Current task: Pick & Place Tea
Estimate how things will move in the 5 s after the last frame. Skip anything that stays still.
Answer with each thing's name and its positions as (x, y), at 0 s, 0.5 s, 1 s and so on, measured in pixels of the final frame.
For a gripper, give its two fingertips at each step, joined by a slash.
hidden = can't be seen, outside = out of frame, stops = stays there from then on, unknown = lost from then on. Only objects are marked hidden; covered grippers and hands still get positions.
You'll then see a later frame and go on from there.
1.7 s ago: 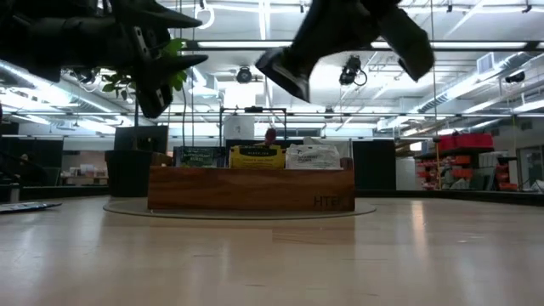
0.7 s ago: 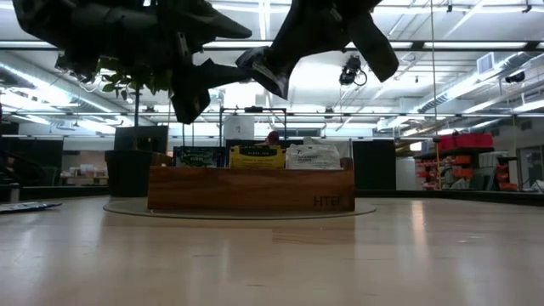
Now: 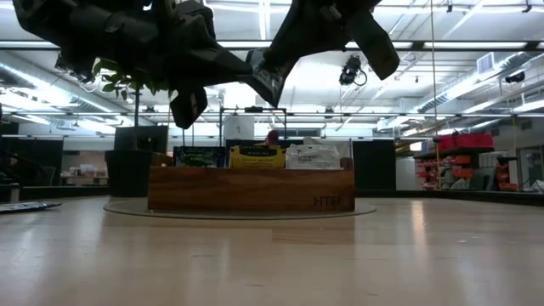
dark green tea packet: (266, 76) hidden hidden hidden hidden hidden hidden hidden (211, 30) (226, 62) (238, 85)
robot's left gripper: (249, 76)/(249, 75) (238, 63)/(238, 62) (225, 16)/(225, 16) outside outside outside outside (186, 17)/(177, 6) (199, 68)/(176, 44) (208, 88)/(191, 68) (222, 99)/(214, 86)
robot's right gripper: (270, 58)/(269, 56) (300, 32)/(296, 26) (316, 43)/(307, 48) outside outside outside outside outside (232, 47)/(232, 47) (248, 84)/(248, 84) (246, 86)/(246, 86)

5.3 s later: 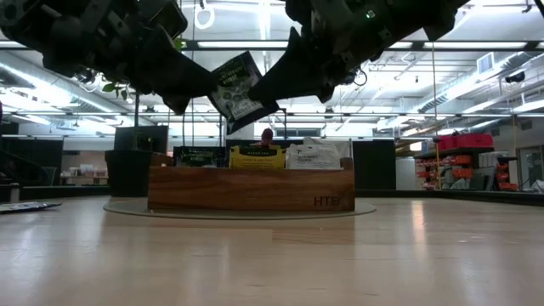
dark green tea packet: (242, 92) (224, 69) (196, 115) (194, 139) (194, 144) (198, 163) (201, 173) stops
robot's left gripper: (222, 89)/(217, 82) (210, 70)/(209, 70) (181, 105)/(181, 105) (180, 128)/(180, 128) (178, 136)/(178, 135) (184, 136)/(182, 135) (163, 139)/(155, 132) (144, 73)/(132, 61) (106, 126)/(100, 112) (54, 181)/(50, 171) (58, 188)/(59, 182)
robot's right gripper: (251, 94)/(251, 94) (245, 65)/(248, 72) (259, 41)/(263, 52) (262, 46)/(266, 55) (262, 48)/(267, 57) (265, 56)/(270, 64) (268, 60)/(272, 68) outside/(336, 11) (376, 23)/(369, 39) (378, 38)/(371, 53) (379, 41)/(372, 55)

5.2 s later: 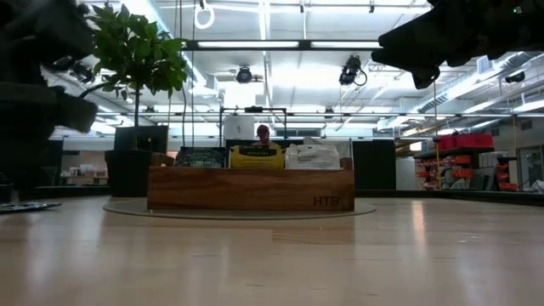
dark green tea packet: (24, 207) (22, 208) (15, 209) (13, 209) (10, 208) (10, 207) (42, 164) (142, 111) (188, 128) (195, 148) (197, 165)
robot's left gripper: (36, 194)/(37, 190) (22, 200)/(23, 199) (46, 193)/(46, 188) (37, 180)/(22, 171) (49, 210)/(30, 209) (45, 220)/(39, 220) (81, 173)/(81, 173) (167, 110)/(167, 110) (207, 108)/(207, 108) (213, 128)/(213, 128) (214, 130)/(216, 133)
robot's right gripper: (379, 41)/(372, 55) (378, 42)/(372, 56) (377, 47)/(371, 61) (377, 49)/(371, 62) (377, 49)/(371, 63) (377, 54)/(372, 67) (378, 54)/(372, 67) (378, 55)/(372, 68) stops

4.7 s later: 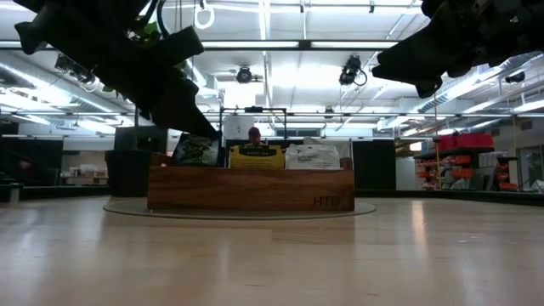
dark green tea packet: (196, 156) (198, 168) (198, 170) (200, 173) (200, 173) (200, 173) (200, 173) (194, 171) (188, 169) (182, 167) (183, 168)
robot's left gripper: (215, 132)/(215, 133) (212, 130)/(215, 134) (213, 135)/(215, 140) (215, 108)/(216, 111) (228, 129)/(228, 130) (233, 134)/(233, 134) (232, 138)/(232, 138) (236, 157)/(236, 157) (203, 173)/(203, 173) (218, 143)/(218, 143) (174, 149)/(174, 149)
robot's right gripper: (377, 59)/(372, 72) (377, 59)/(372, 72) (377, 60)/(372, 72) (377, 61)/(372, 73) (378, 63)/(373, 76) (377, 64)/(373, 77) (377, 65)/(372, 77) (377, 69)/(373, 80) (377, 68)/(373, 79) (378, 70)/(374, 82) (378, 72)/(374, 84)

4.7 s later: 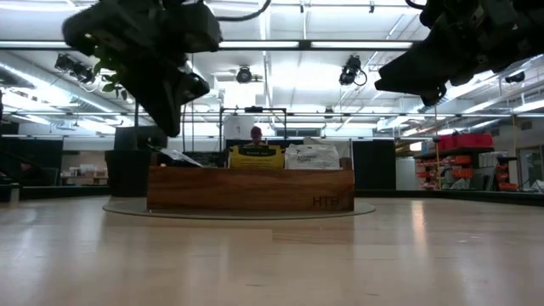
dark green tea packet: (180, 167) (185, 168) (189, 170) stops
robot's left gripper: (178, 135)/(178, 135) (174, 161)/(173, 161) (185, 162)/(185, 162) (192, 137)/(192, 137) (233, 52)/(233, 52) (184, 81)/(183, 80) (152, 84)/(152, 84) (138, 81)/(138, 81) (127, 54)/(127, 54) (115, 51)/(114, 51) (117, 60)/(117, 60)
robot's right gripper: (379, 73)/(374, 85) (378, 71)/(374, 83) (378, 71)/(374, 83) (378, 71)/(374, 83) (380, 44)/(375, 56) (384, 31)/(380, 40) (393, 17)/(393, 18) (428, 37)/(428, 37) (444, 28)/(444, 28) (454, 46)/(454, 46) (446, 55)/(443, 58)

